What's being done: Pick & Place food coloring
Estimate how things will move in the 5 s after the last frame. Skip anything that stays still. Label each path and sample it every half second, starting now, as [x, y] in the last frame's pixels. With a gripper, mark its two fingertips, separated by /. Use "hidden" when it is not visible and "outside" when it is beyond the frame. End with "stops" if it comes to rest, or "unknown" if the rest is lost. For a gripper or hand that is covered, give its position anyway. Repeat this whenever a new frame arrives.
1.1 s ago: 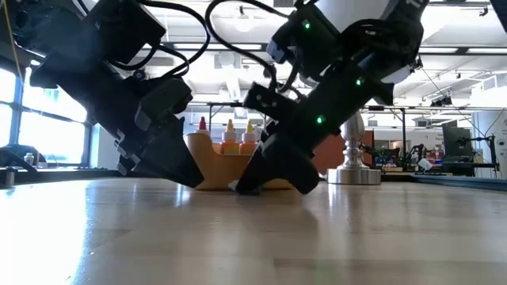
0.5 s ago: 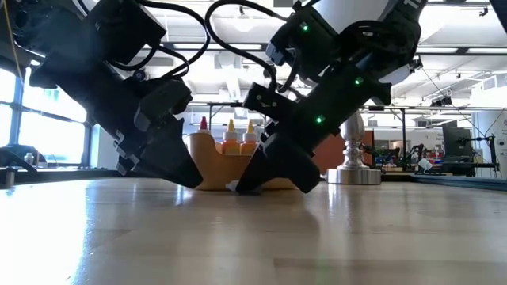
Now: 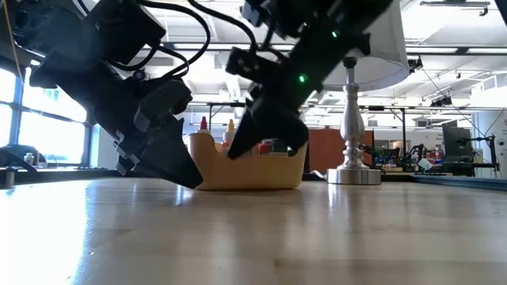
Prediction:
robot's left gripper: [195, 185]/[199, 183] [194, 186]/[198, 183] [187, 166]/[190, 164] [140, 56]/[139, 50] [101, 20]/[93, 13] [115, 39]/[108, 35] [112, 79]/[104, 76] stops
robot's right gripper: [231, 156]/[232, 152] [236, 156]/[237, 152] [236, 140]/[236, 137] [245, 142]/[246, 137] [319, 80]/[319, 79] [370, 29]/[364, 34] [388, 43]/[382, 48] [384, 92]/[380, 96] [385, 97]/[381, 99] stops

